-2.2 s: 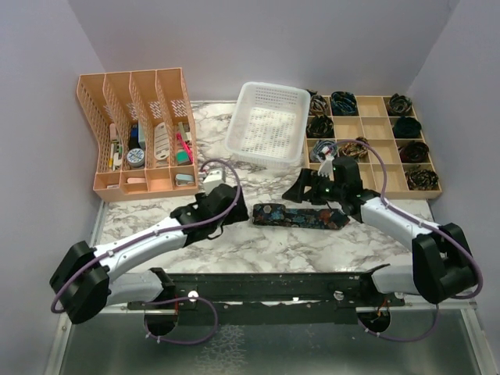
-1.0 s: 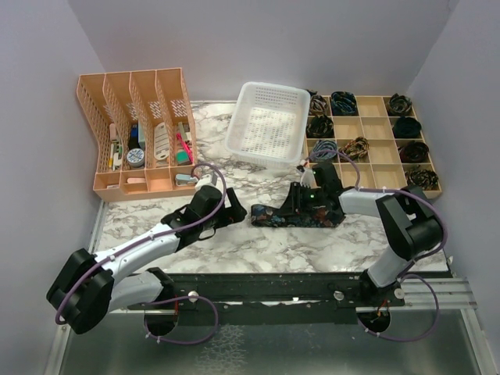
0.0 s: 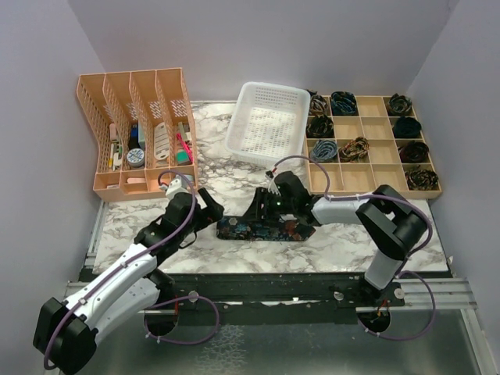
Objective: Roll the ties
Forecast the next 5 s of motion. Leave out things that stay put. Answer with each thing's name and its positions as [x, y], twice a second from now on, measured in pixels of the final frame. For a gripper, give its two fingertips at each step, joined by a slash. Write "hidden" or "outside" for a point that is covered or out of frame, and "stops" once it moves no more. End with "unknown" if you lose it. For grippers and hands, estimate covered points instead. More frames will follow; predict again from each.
robot's left gripper: [200, 217]/[222, 207] [197, 220]/[219, 209] [195, 222]/[217, 211] [194, 222]/[216, 211] [194, 222]/[216, 211] [194, 224]/[216, 213] [195, 226]/[218, 216] [198, 227]/[220, 219] [204, 225]/[226, 217] [213, 226]/[234, 219] [220, 229]/[236, 224]
robot's right gripper: [242, 219]/[252, 220] [245, 219]/[257, 201] [242, 237]/[244, 210] [239, 239]/[240, 216] [237, 236]/[236, 222] [238, 230]/[245, 204] [241, 217]/[261, 213] [244, 224]/[260, 223] [248, 224]/[262, 222] stops

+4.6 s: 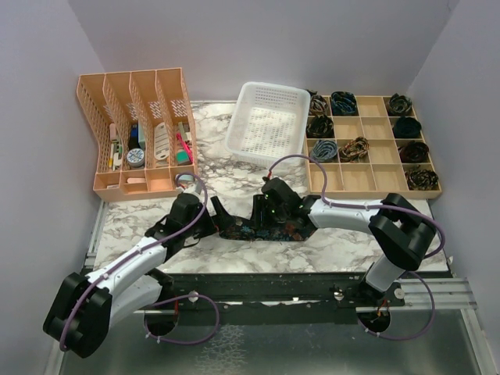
robot's left gripper: [214, 226]/[234, 220] [221, 230]/[237, 224] [227, 228]/[238, 224] [228, 226]/[234, 224] [224, 221]/[231, 220] [228, 219]/[235, 220] [234, 219]/[241, 220] [247, 222]/[254, 224] [255, 223]/[270, 228] [264, 218]/[286, 223] [234, 212]/[260, 212]
robot's right gripper: [250, 224]/[262, 223] [251, 226]/[263, 224] [251, 226]/[263, 225] [249, 227]/[264, 225] [253, 215]/[271, 212] [274, 209]/[293, 210] [288, 205]/[309, 210] [296, 204]/[317, 211] [298, 203]/[319, 211] [295, 206]/[316, 212] [283, 200]/[301, 197]

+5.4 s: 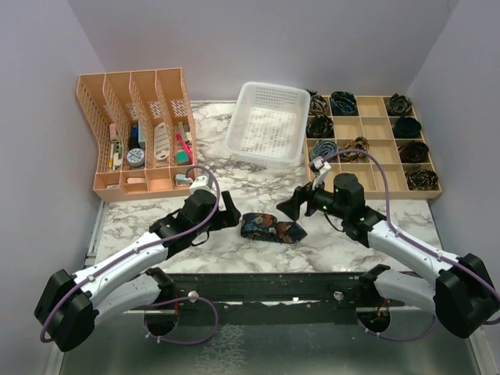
dark floral tie: [271, 228] [271, 228] [271, 228] [271, 228] [271, 228] [264, 229] [251, 230] stops
robot's left gripper: [215, 217]/[240, 213] [211, 219]/[234, 213] [208, 220]/[230, 213] [205, 223]/[228, 215] [205, 224]/[228, 217] [205, 225]/[227, 217] [200, 225]/[223, 217] [199, 226]/[222, 218] [202, 227]/[224, 219] [205, 227]/[227, 220] [209, 228]/[231, 222]
robot's right gripper: [278, 205]/[293, 194] [271, 221]/[283, 199] [266, 228]/[275, 201] [263, 236]/[269, 210] [260, 240]/[265, 215] [249, 242]/[252, 225] [234, 246]/[238, 226] [239, 235]/[247, 208] [253, 220]/[273, 216] [249, 229]/[265, 228] [245, 228]/[259, 228]

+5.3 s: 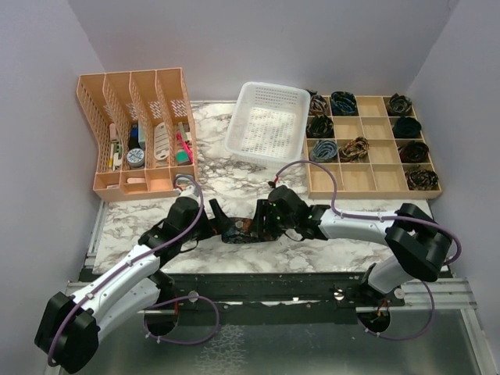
dark floral tie: [252, 230] [252, 230] [252, 230] [252, 230] [254, 228] [257, 226] [262, 224] [265, 223] stops
robot's left gripper: [211, 228]/[232, 222] [216, 233]/[236, 228] [223, 230]/[242, 224] [229, 232]/[244, 226] [234, 231]/[243, 227] [239, 221]/[248, 220] [245, 216]/[254, 217] [256, 216]/[265, 219] [262, 216]/[281, 224] [265, 208]/[293, 213] [220, 217]/[245, 213]
robot's right gripper: [250, 228]/[262, 227] [253, 228]/[265, 228] [257, 230]/[267, 230] [258, 230]/[268, 230] [258, 230]/[269, 230] [273, 207]/[289, 209] [299, 202]/[315, 207] [306, 202]/[323, 208] [313, 203]/[330, 210] [307, 204]/[324, 209] [283, 207]/[298, 209]

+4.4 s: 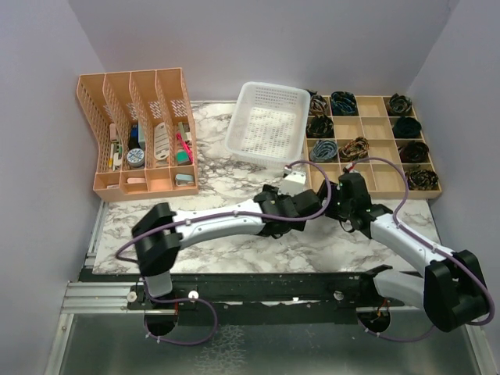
robot's left gripper: [268, 211]/[294, 218] [223, 214]/[249, 212] [222, 217]/[244, 211] [228, 222]/[246, 215] [235, 224]/[253, 217] [254, 221]/[270, 215] [262, 221]/[276, 216] [264, 221]/[276, 217] [265, 221]/[277, 217] [262, 223]/[275, 219] [261, 224]/[275, 220]
robot's right gripper: [310, 204]/[327, 210] [287, 206]/[303, 208] [271, 214]/[286, 215] [269, 215]/[284, 217] [272, 220]/[284, 222] [276, 221]/[286, 222] [279, 220]/[287, 221] [281, 221]/[287, 222] [278, 221]/[288, 222] [281, 218]/[297, 221] [283, 224]/[292, 226]

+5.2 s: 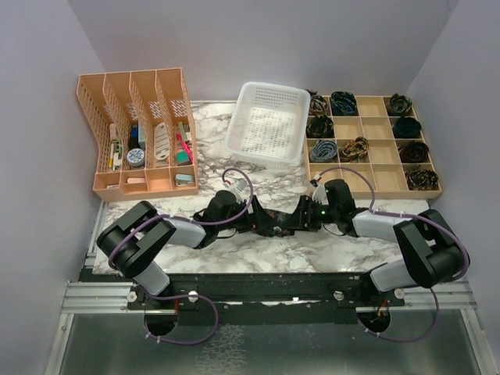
dark floral tie: [275, 223] [277, 223] [276, 224] [274, 229] [272, 230] [268, 222] [267, 223] [266, 221] [264, 220] stops
robot's left gripper: [262, 225]/[276, 221] [271, 224]/[284, 222] [271, 227]/[278, 226] [270, 229]/[275, 230] [267, 229]/[272, 234] [264, 220]/[268, 226] [265, 223]/[268, 229] [265, 223]/[268, 230] [264, 220]/[267, 227] [264, 219]/[267, 226] [249, 203]/[265, 222]
robot's right gripper: [283, 226]/[291, 228] [284, 225]/[291, 227] [284, 225]/[293, 227] [286, 213]/[299, 212] [283, 221]/[287, 204] [274, 232]/[271, 206] [269, 239]/[266, 216] [264, 240]/[261, 221] [263, 238]/[261, 227] [263, 236]/[262, 231] [261, 232]/[261, 228]

